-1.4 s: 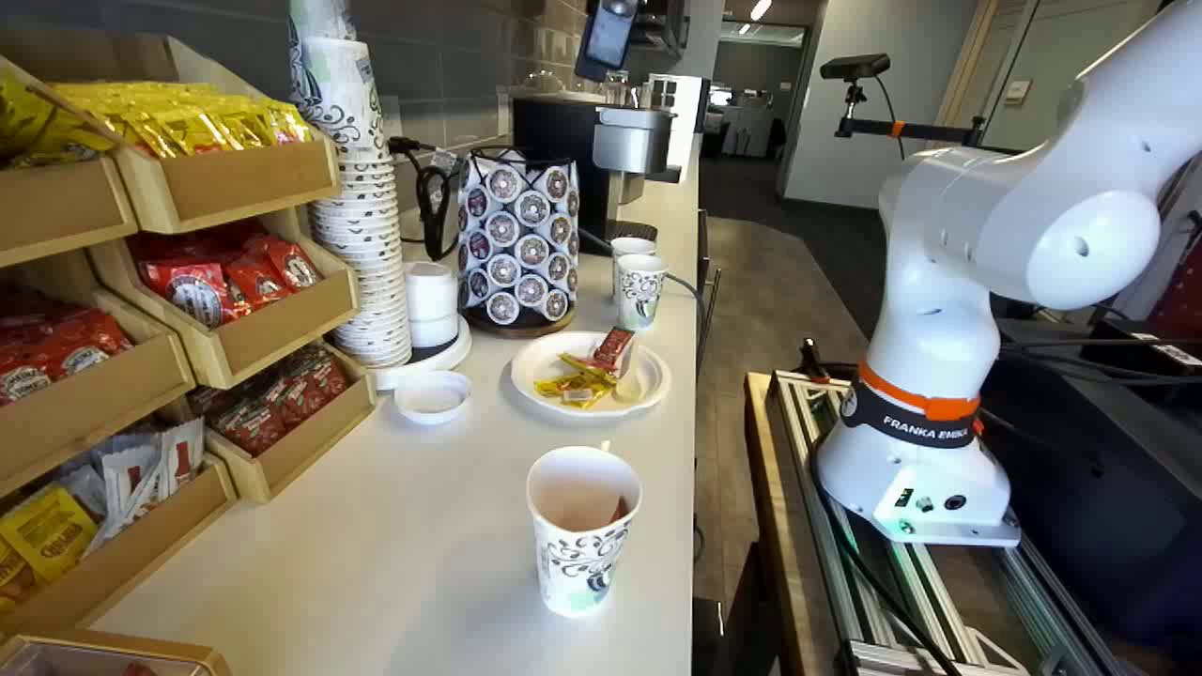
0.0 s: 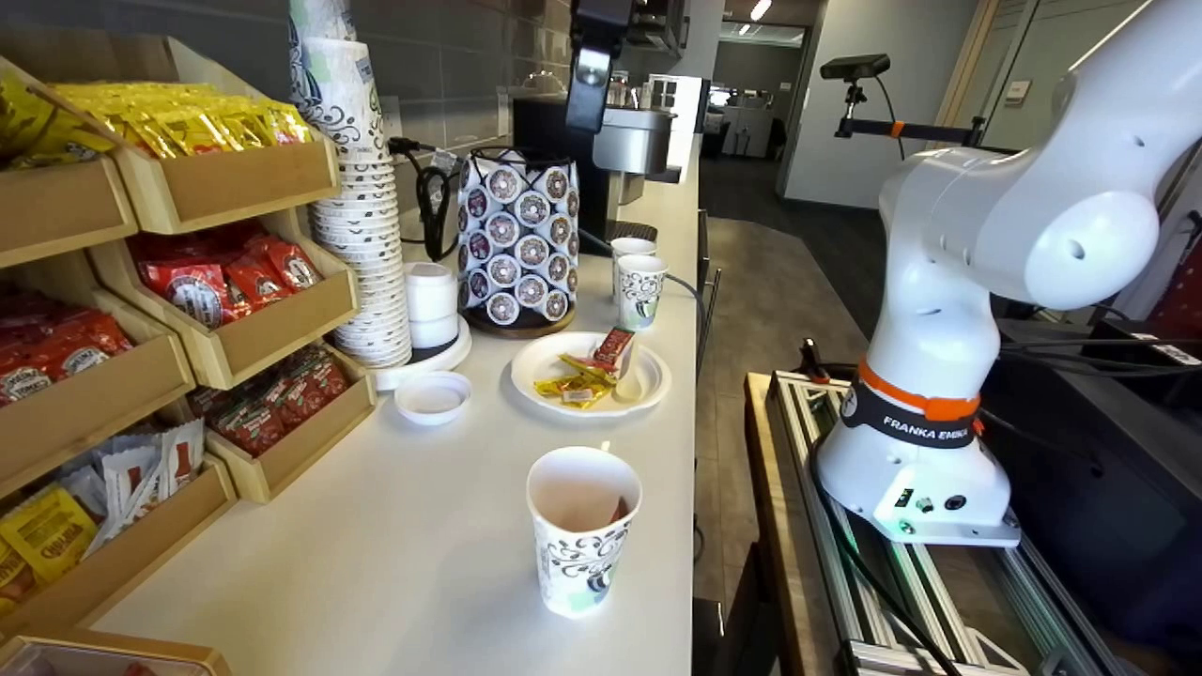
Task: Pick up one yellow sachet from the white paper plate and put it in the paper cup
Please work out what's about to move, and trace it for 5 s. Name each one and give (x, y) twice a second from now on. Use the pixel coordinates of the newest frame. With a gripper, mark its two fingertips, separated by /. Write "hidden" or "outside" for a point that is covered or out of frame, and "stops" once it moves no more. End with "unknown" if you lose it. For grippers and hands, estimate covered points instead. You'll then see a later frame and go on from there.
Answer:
gripper: (574, 136)/(575, 136) (581, 212)/(549, 224) (604, 256)/(552, 272) (610, 256)/(563, 280) (601, 257)/(564, 284) (572, 283)/(566, 314) (551, 321)/(566, 353) (549, 321)/(563, 353) (547, 334)/(572, 365) (540, 351)/(568, 381) (540, 369)/(560, 391)

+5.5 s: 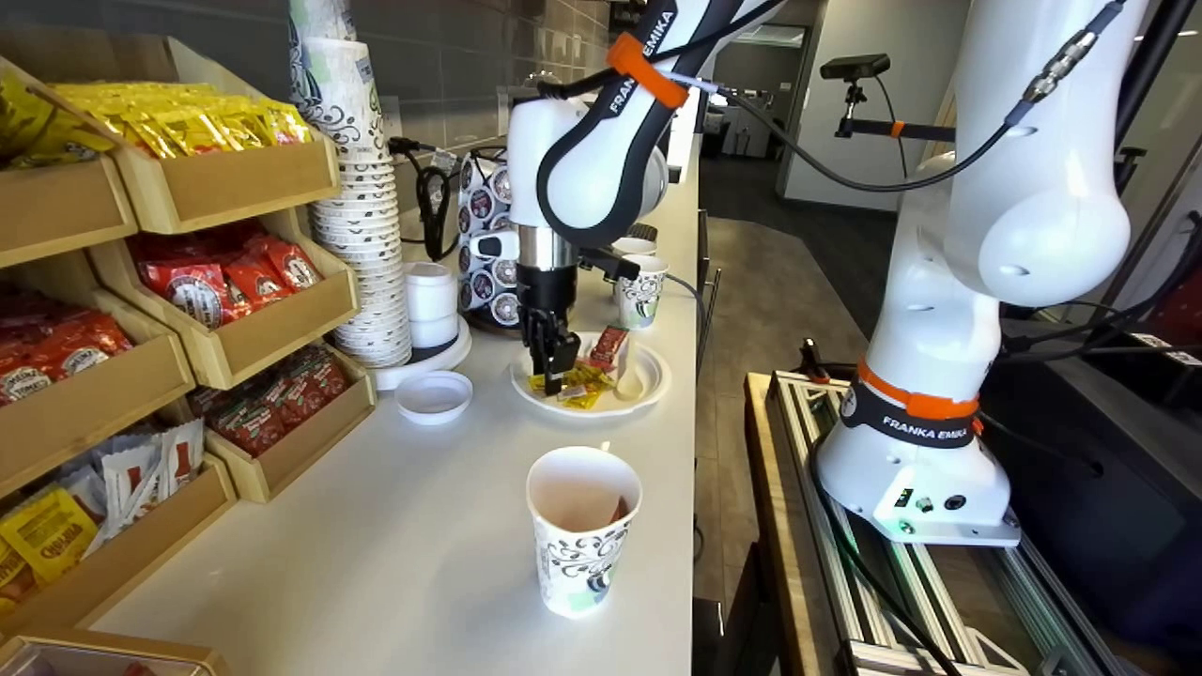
yellow sachet: (560, 383) (560, 373) (560, 367) (541, 345) (509, 315) (569, 357) (597, 383) (597, 399) (597, 409) (612, 406) (627, 403)
gripper: (542, 380)/(554, 393) (547, 386)/(548, 387) (543, 375)/(544, 376) (523, 353)/(525, 355) (488, 321)/(490, 322) (551, 366)/(555, 367) (583, 394)/(586, 394) (583, 412)/(586, 413) (582, 424)/(585, 424) (576, 425)/(581, 426) (535, 411)/(608, 418)

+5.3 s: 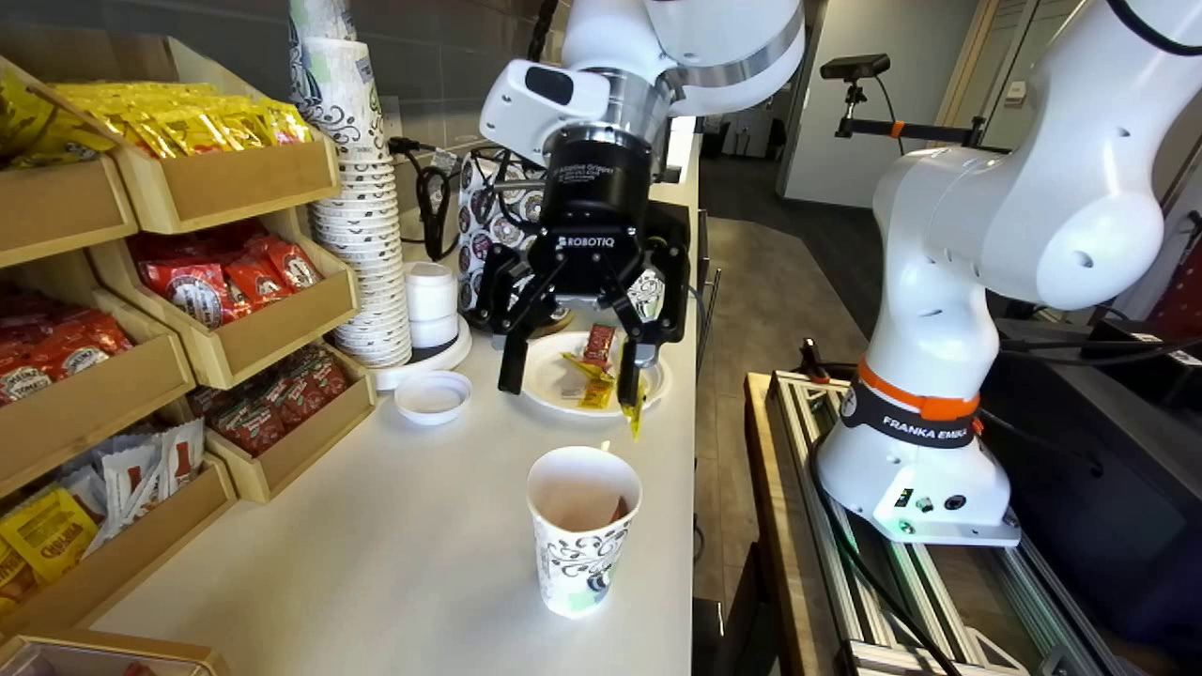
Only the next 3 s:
yellow sachet: (635, 402) (608, 393) (578, 403) (545, 513) stops
gripper: (515, 395)/(623, 405) (499, 380)/(622, 392) (442, 367)/(556, 394) (440, 409)/(550, 435) (471, 369)/(552, 393) (514, 293)/(552, 314) (544, 254)/(549, 276)

